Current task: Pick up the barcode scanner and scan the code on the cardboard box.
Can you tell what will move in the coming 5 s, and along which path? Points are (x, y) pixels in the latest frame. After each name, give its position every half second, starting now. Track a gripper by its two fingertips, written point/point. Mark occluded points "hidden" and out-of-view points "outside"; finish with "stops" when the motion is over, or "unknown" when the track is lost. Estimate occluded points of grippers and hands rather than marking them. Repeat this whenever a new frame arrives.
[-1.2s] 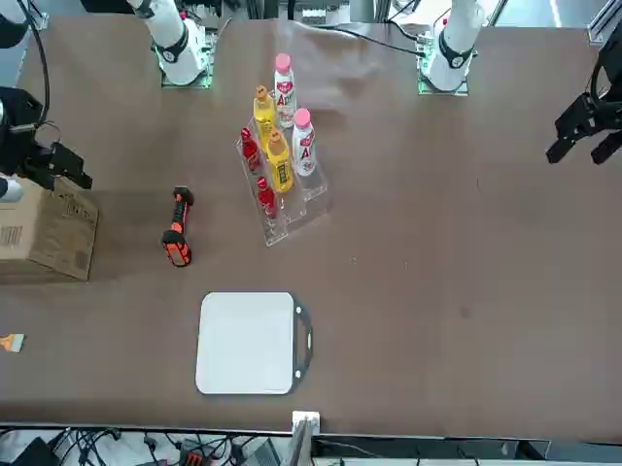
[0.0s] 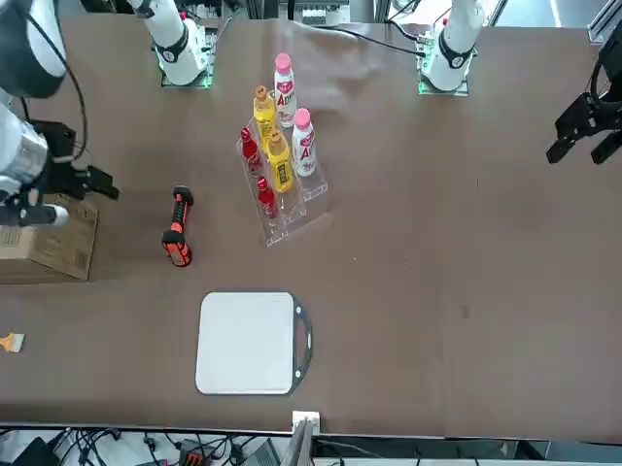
orange and black barcode scanner: (178, 228) (178, 228) (178, 228) (178, 228) (178, 228) (178, 228) (178, 228) (177, 229) (159, 223) (98, 209) (9, 193)
left gripper: (117, 197)/(80, 198) (142, 204)/(109, 205) (168, 211)/(137, 211) (193, 217)/(166, 217) (192, 219)/(169, 219) (190, 221)/(171, 221) (189, 223)/(174, 222) (187, 224)/(173, 223) (171, 219)/(155, 218) (113, 206)/(95, 205) (27, 191)/(6, 190)

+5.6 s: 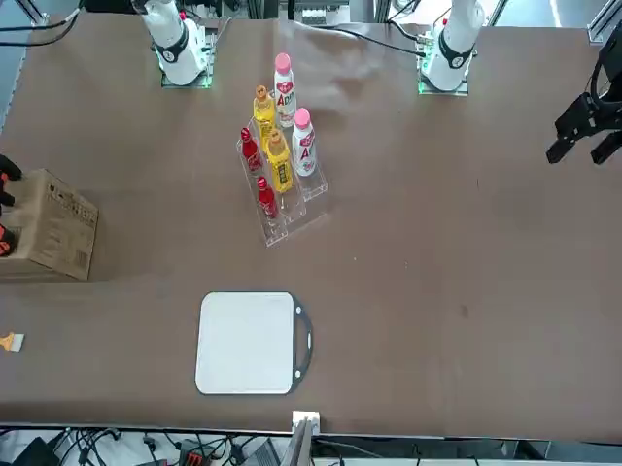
orange and black barcode scanner: (0, 204) (0, 204) (0, 201) (6, 200) (24, 202) (93, 216) (160, 237) (173, 235) stops
left gripper: (13, 202)/(0, 201) (15, 202)/(0, 201) (18, 198)/(0, 197) (24, 197)/(5, 196) (44, 199)/(23, 198) (111, 214)/(91, 213) (174, 233)/(157, 232) (185, 232)/(170, 231) (189, 231)/(174, 230) (175, 222)/(153, 222) (161, 213)/(131, 213)

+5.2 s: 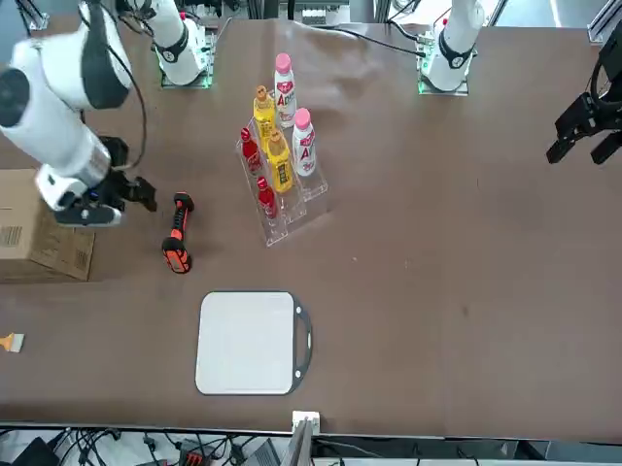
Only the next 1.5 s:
left gripper: (155, 209)/(121, 209) (111, 196)/(75, 196) (88, 189)/(50, 187) (86, 185)/(46, 183)

